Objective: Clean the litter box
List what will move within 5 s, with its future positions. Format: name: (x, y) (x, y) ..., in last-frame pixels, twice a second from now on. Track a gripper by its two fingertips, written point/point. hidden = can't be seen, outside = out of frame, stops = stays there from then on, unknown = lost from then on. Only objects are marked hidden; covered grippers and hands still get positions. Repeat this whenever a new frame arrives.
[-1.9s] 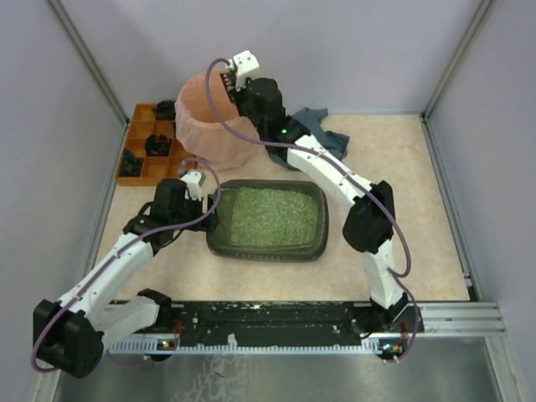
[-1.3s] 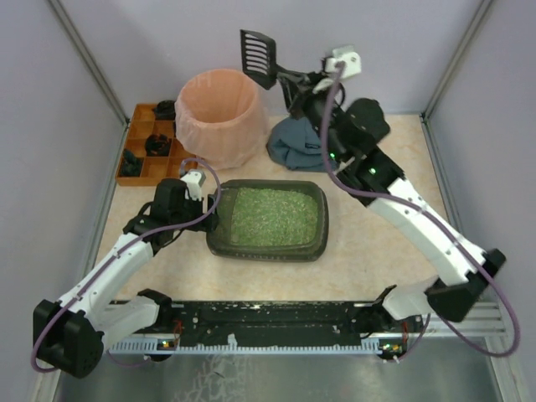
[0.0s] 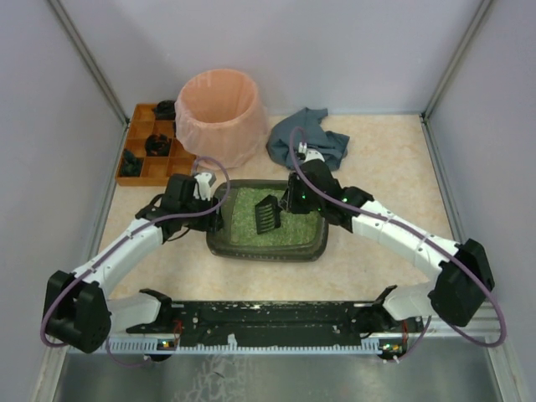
black slotted litter scoop: (272, 212) (262, 215) (253, 220) (243, 224) (252, 227) (267, 222) (277, 213) (279, 210) (281, 209) (279, 213) (274, 215)
robot's right gripper: (281, 203)/(284, 203) (271, 204)/(274, 204) (258, 211)/(260, 211) (248, 218)/(250, 218) (266, 223)/(268, 224) (288, 219)/(290, 220) (300, 211)/(301, 213) (301, 209)/(302, 211) (307, 210)/(307, 211) (304, 213)/(305, 214) (298, 213)/(299, 214)

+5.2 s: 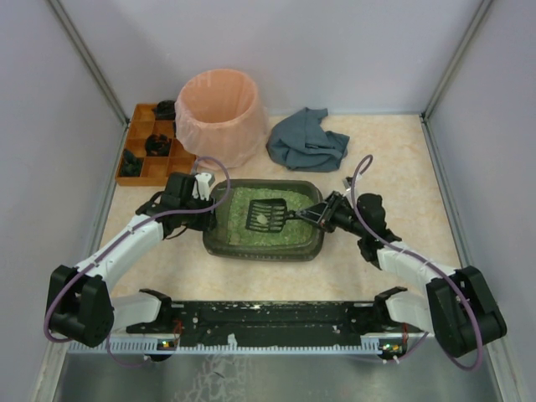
black slotted litter scoop: (272, 215) (270, 190) (263, 133) (253, 101) (239, 96) (229, 91) (257, 93) (270, 172) (267, 206) (254, 217) (248, 222)
pale green litter clump: (262, 219) (258, 194) (250, 136) (240, 106) (230, 106) hidden hidden hidden hidden hidden hidden
robot's right gripper: (297, 212)/(298, 214) (295, 199)/(296, 200) (286, 129)/(287, 131) (272, 96)/(273, 98) (247, 100)/(250, 99) (233, 105)/(236, 103) (271, 99)/(274, 98) (286, 175)/(289, 174) (273, 198)/(276, 197) (260, 206)/(263, 206) (248, 223)/(251, 223)

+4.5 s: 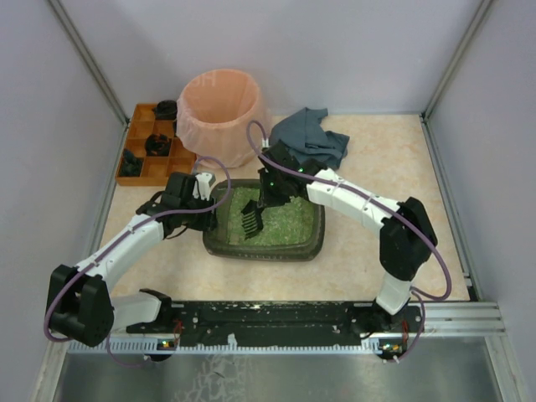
black slotted litter scoop: (254, 217) (247, 222) (241, 228) (248, 228) (260, 223) (270, 215) (274, 213) (278, 212) stops
pale green litter clump: (234, 239) (231, 237) (227, 236) (232, 231) (242, 226) (252, 221) (257, 220) (262, 218) (265, 217) (266, 214) (267, 212)
pale green litter clump: hidden hidden hidden hidden (251, 217) (259, 208) (264, 207) (268, 205) (270, 204) stops
robot's right gripper: (260, 207)/(263, 206) (248, 223)/(251, 224) (248, 227)/(250, 228) (265, 225)/(267, 226) (278, 222)/(280, 223) (289, 212)/(291, 214) (294, 215)/(295, 216) (302, 213)/(303, 214) (304, 214)/(305, 216) (301, 212)/(302, 213) (303, 210)/(305, 211)

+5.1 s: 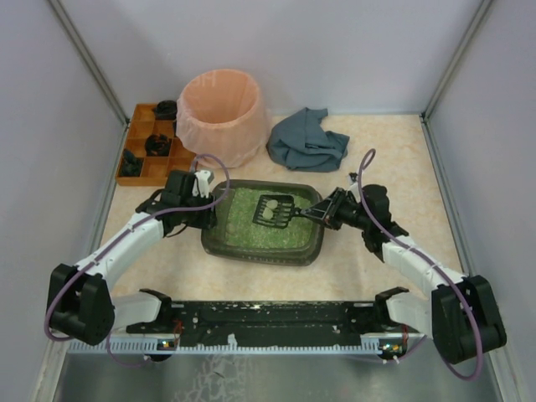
black slotted litter scoop: (279, 211) (275, 164) (266, 101) (251, 95) (237, 89) (223, 71) (237, 95) (277, 151) (293, 208) stops
pale green litter clump: (268, 214) (262, 165) (255, 101) (239, 99) (231, 102) hidden hidden hidden hidden hidden hidden
pale green litter clump: (272, 204) (268, 156) (261, 92) (246, 92) (238, 98) hidden hidden hidden hidden hidden hidden
robot's right gripper: (303, 211)/(304, 213) (299, 171)/(300, 172) (287, 107)/(288, 109) (265, 94)/(267, 95) (243, 103)/(245, 102) (230, 89)/(233, 86) (248, 109)/(251, 106) (291, 160)/(294, 158) (294, 203)/(297, 201) (283, 207)/(287, 204) (279, 210)/(291, 203)

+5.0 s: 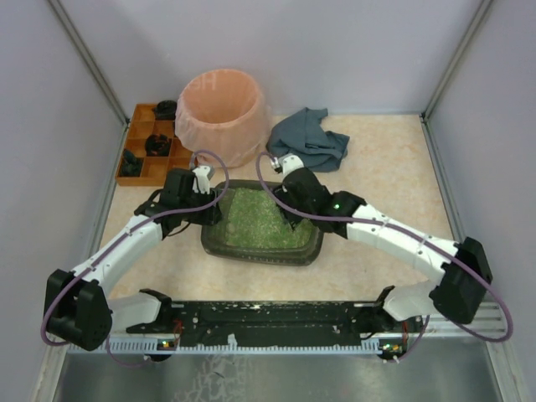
black slotted litter scoop: (289, 210) (294, 209) (291, 209) (287, 181) (266, 200) (254, 209) (240, 225) (240, 228) (252, 229) (260, 223) (268, 218)
pale green litter clump: (230, 223) (230, 223) (230, 223) (230, 223) (230, 223) (230, 223) (230, 223) (229, 227) (238, 230) (246, 223) (254, 215)
robot's right gripper: (280, 209)/(293, 203) (284, 199)/(295, 195) (287, 201)/(291, 199) (290, 173)/(292, 172) (267, 184)/(270, 183) (256, 195)/(258, 194) (249, 215)/(251, 215) (251, 218)/(253, 219) (269, 217)/(271, 217) (290, 204)/(291, 205) (292, 207)/(293, 208)

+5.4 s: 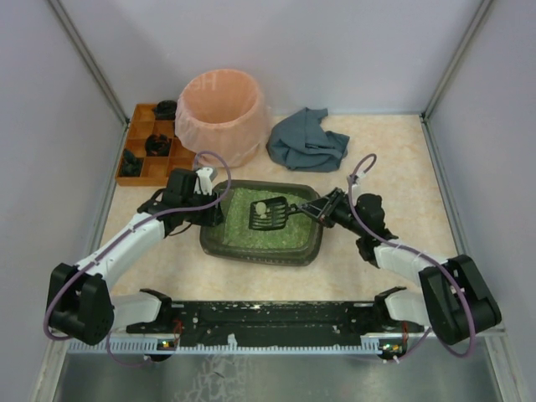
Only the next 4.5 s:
black slotted litter scoop: (275, 213) (273, 209) (272, 205) (271, 175) (267, 127) (253, 111) (239, 95) (227, 80) (237, 86) (270, 135)
pale green litter clump: (260, 208) (259, 205) (257, 203) (257, 178) (257, 139) (245, 131) (233, 124) (223, 117) hidden hidden
robot's left gripper: (215, 218)/(225, 219) (215, 218)/(225, 219) (215, 218)/(225, 219) (214, 217)/(225, 219) (210, 212)/(222, 214) (209, 212)/(221, 213) (209, 212)/(221, 213) (209, 211)/(221, 213) (208, 211)/(221, 213) (204, 208)/(219, 210)
robot's right gripper: (299, 205)/(300, 206) (300, 200)/(300, 201) (298, 196)/(299, 196) (297, 179)/(298, 180) (293, 113)/(294, 114) (269, 83)/(271, 84) (248, 83)/(250, 82) (229, 91)/(231, 88) (240, 95)/(242, 92) (289, 134)/(291, 132)

